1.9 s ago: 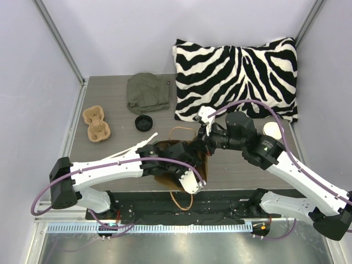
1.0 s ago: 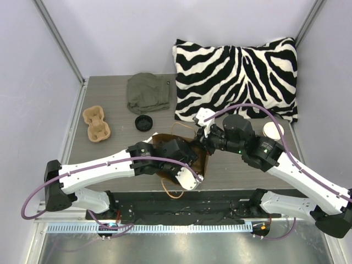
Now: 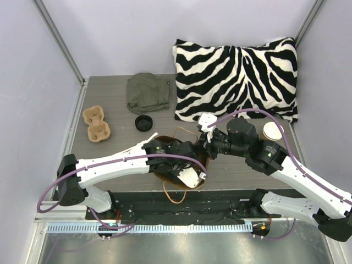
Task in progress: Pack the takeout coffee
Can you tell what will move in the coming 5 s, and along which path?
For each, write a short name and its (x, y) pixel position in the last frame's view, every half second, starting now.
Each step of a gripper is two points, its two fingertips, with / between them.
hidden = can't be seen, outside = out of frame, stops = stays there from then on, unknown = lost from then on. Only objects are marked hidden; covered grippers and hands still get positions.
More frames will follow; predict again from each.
green paper bag: (181, 162) (182, 163) (183, 160) (183, 155) (182, 153) (181, 152) (181, 151) (180, 150) (181, 152) (183, 156) (184, 157)
robot's left gripper: (178, 148)/(167, 163) (178, 149)/(169, 164) (178, 147)/(170, 162) (179, 143)/(169, 160) (178, 144)/(167, 162) (179, 144)/(167, 162) (179, 145)/(167, 164) (180, 146)/(168, 164) (179, 145)/(167, 164) (184, 143)/(171, 162) (188, 138)/(176, 157)
robot's right gripper: (192, 146)/(192, 146) (192, 148)/(192, 148) (191, 147)/(191, 147) (193, 142)/(193, 142) (193, 141)/(193, 141) (194, 141)/(194, 140) (193, 140)/(193, 140) (194, 139)/(194, 139) (193, 139)/(193, 138) (197, 138)/(197, 138) (197, 137)/(197, 137)

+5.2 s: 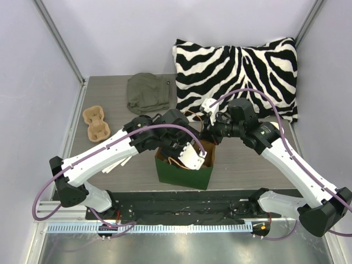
green paper bag: (185, 157) (189, 152) (192, 150) (196, 146) (199, 144) (199, 144) (199, 144) (200, 143) (198, 144) (195, 145) (192, 146)
white wrapped straw: hidden hidden hidden hidden (119, 153) (119, 153) (119, 153) (113, 156) (120, 140) (141, 110) (171, 104)
coffee cup with black lid: hidden (181, 157) (185, 155) (190, 151) (193, 148) (193, 148) (193, 148) (194, 148) (193, 149) (189, 151) (186, 153)
robot's left gripper: (190, 133)/(178, 153) (191, 130)/(186, 143) (192, 116)/(191, 123) (147, 91)/(151, 94) (121, 147)/(125, 150) (120, 145)/(125, 150) (124, 147)/(128, 152) (125, 148)/(126, 150) (128, 134)/(128, 135) (145, 92)/(145, 92) (185, 98)/(186, 98)
robot's right gripper: (199, 136)/(199, 136) (202, 135)/(202, 135) (205, 133)/(205, 133) (210, 129)/(210, 129) (214, 127)/(214, 127) (214, 127)/(214, 127) (214, 127)/(214, 127) (214, 126)/(214, 126) (213, 127)/(213, 126) (204, 128)/(204, 128) (199, 128)/(199, 127)

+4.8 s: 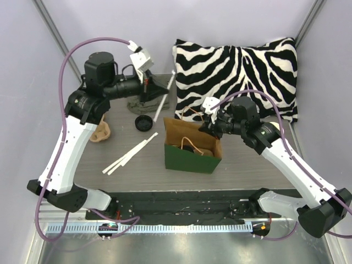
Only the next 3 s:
white wrapped straw: (164, 96) (183, 116) (193, 130) (190, 137) (189, 144) hidden hidden
robot's left gripper: (169, 90)/(169, 90) (198, 110)/(199, 111) (198, 126)/(198, 126) (192, 134)/(192, 135) (188, 136)/(189, 142) (177, 99)/(185, 115) (124, 90)/(143, 97)
robot's right gripper: (200, 128)/(200, 128) (198, 126)/(199, 124) (197, 128)/(205, 116) (204, 125)/(218, 109) (209, 118)/(226, 102) (212, 111)/(231, 96) (238, 109)/(261, 104)

